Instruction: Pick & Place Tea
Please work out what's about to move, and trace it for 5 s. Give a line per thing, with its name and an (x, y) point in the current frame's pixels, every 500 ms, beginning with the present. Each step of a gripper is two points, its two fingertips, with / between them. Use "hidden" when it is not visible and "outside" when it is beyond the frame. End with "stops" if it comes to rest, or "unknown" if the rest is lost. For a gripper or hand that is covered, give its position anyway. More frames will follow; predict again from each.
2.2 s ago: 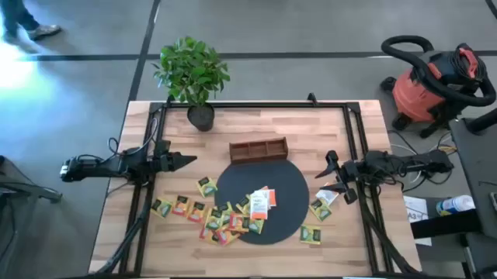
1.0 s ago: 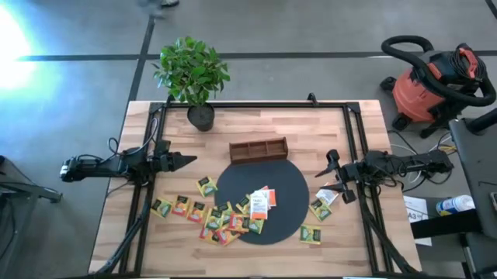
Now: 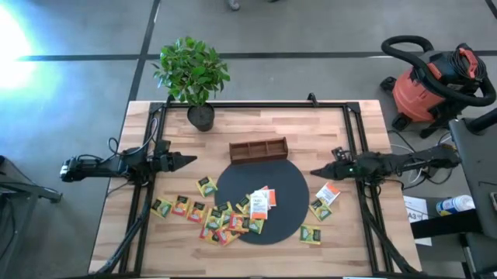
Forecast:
white and orange tea bag: (328, 193) (328, 193) (328, 193) (328, 193) (327, 191) (325, 188) (323, 186) (322, 184) (321, 183) (318, 180) (314, 175)
robot's left gripper: (199, 161)/(199, 161) (199, 161)/(199, 161) (199, 161)/(199, 161) (199, 161)/(199, 161) (199, 161)/(199, 161) (199, 161)/(199, 161) (185, 132)/(183, 131) (220, 139)/(220, 141) (262, 150)/(263, 154) (266, 151)/(267, 155) (281, 162)/(282, 166)
robot's right gripper: (311, 174)/(310, 174) (317, 189)/(325, 191) (326, 200)/(335, 202) (329, 193)/(337, 195) (326, 187)/(334, 190) (326, 187)/(334, 189) (323, 184)/(330, 186) (323, 184)/(330, 187) (326, 188)/(335, 191) (319, 181)/(326, 183) (314, 175)/(320, 178)

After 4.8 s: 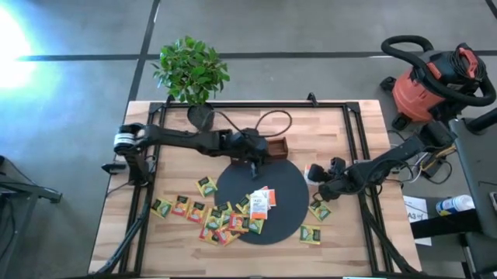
white and orange tea bag: (314, 175) (314, 175) (312, 175) (311, 174) (311, 172) (312, 170) (311, 170) (310, 170) (310, 169) (308, 169) (303, 168)
white and orange tea bag: (259, 208) (259, 208) (259, 208) (259, 208) (259, 208) (259, 208) (259, 208) (259, 208) (259, 208) (255, 210) (249, 212)
robot's left gripper: (271, 157)/(271, 161) (293, 169)/(294, 173) (296, 176)/(296, 179) (296, 176)/(297, 180) (294, 174)/(295, 177) (290, 170)/(291, 174) (291, 169)/(291, 173) (295, 170)/(296, 174) (299, 167)/(300, 170) (296, 168)/(297, 171) (283, 172)/(284, 175)
robot's right gripper: (313, 175)/(320, 178) (314, 174)/(320, 177) (307, 172)/(313, 174) (306, 173)/(307, 173) (307, 172)/(307, 172) (318, 153)/(318, 153) (321, 168)/(323, 168) (319, 169)/(326, 170) (315, 168)/(321, 170) (305, 168)/(310, 169) (305, 165)/(309, 166)

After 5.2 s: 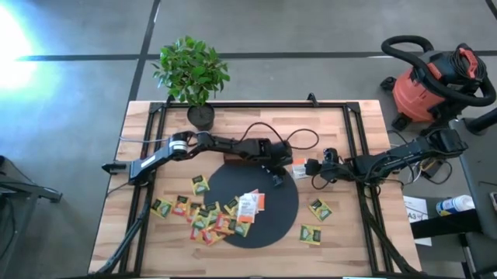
white and orange tea bag: (301, 168) (300, 168) (300, 168) (300, 168) (300, 168) (300, 168) (300, 168) (300, 168) (300, 169) (302, 172) (300, 181)
robot's left gripper: (281, 175)/(282, 178) (300, 166)/(301, 169) (293, 168)/(294, 172) (276, 174)/(277, 177) (252, 159)/(253, 163) (282, 161)/(283, 164) (291, 171)/(292, 174) (292, 173)/(293, 177) (293, 173)/(294, 176) (290, 170)/(291, 173) (292, 162)/(293, 166)
robot's right gripper: (304, 165)/(309, 166) (304, 167)/(309, 168) (303, 169)/(308, 169) (304, 166)/(309, 167) (305, 167)/(310, 167) (305, 171)/(310, 172) (306, 168)/(312, 170) (301, 169)/(306, 171) (300, 172)/(302, 173) (303, 176)/(303, 176) (303, 186)/(303, 186)

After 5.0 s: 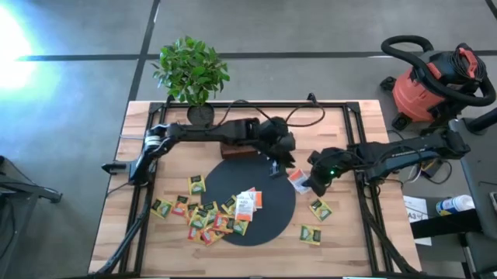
white and orange tea bag: (300, 181) (298, 183) (297, 185) (296, 187) (293, 181) (289, 176) (284, 155) (272, 136) (266, 133) stops
robot's left gripper: (292, 162)/(293, 166) (292, 173)/(292, 177) (287, 178)/(286, 181) (286, 185)/(285, 189) (285, 184)/(284, 187) (280, 185)/(280, 188) (256, 165)/(256, 169) (227, 160)/(229, 162) (217, 160)/(219, 162) stops
robot's right gripper: (303, 186)/(303, 186) (293, 191)/(293, 191) (292, 186)/(292, 186) (296, 183)/(296, 183) (295, 185)/(295, 184) (292, 176)/(292, 176) (285, 145)/(285, 145) (268, 132)/(268, 132) (264, 132)/(264, 132) (266, 134)/(266, 134) (268, 135)/(268, 135)

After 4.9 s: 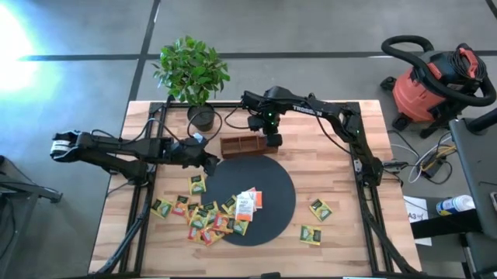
robot's left gripper: (217, 158)/(219, 160) (220, 157)/(222, 158) (221, 159)/(223, 160) (221, 159)/(223, 161) (221, 159)/(223, 161) (222, 168)/(223, 171) (223, 196)/(223, 200) (233, 210)/(234, 214) (235, 216)/(237, 220) (237, 217)/(239, 220) (237, 213)/(239, 216)
robot's right gripper: (268, 134)/(268, 134) (266, 140)/(266, 140) (263, 135)/(263, 135) (261, 137)/(260, 131) (256, 129)/(256, 119) (251, 177)/(251, 168) (244, 202)/(246, 195) (247, 208)/(247, 201) (244, 206)/(244, 198) (244, 207)/(244, 199) (249, 207)/(249, 200)

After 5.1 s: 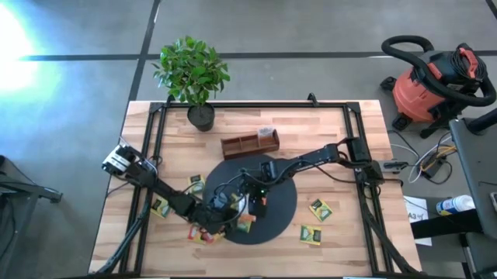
white and orange tea bag: (247, 212) (245, 217) (245, 219) (248, 217) (249, 203) (252, 193) (252, 192) (252, 191) (252, 189) (252, 187) (251, 184)
round dark placemat: (250, 199) (251, 195) (251, 194) (251, 194) (251, 194) (251, 194) (251, 194) (251, 194) (251, 193) (252, 192) (252, 189)
robot's left gripper: (238, 212)/(240, 214) (239, 207)/(241, 210) (239, 204)/(241, 207) (240, 204)/(242, 206) (233, 191)/(235, 194) (231, 191)/(233, 194) (243, 199)/(245, 202) (246, 200)/(248, 203) (248, 196)/(250, 198) stops
robot's right gripper: (249, 209)/(249, 202) (246, 210)/(247, 204) (247, 211)/(247, 210) (246, 208)/(246, 208) (247, 197)/(247, 197) (256, 191)/(256, 191) (260, 181)/(263, 178) (258, 188)/(263, 184) (256, 186)/(261, 183) (252, 183)/(256, 181) (253, 178)/(253, 178)

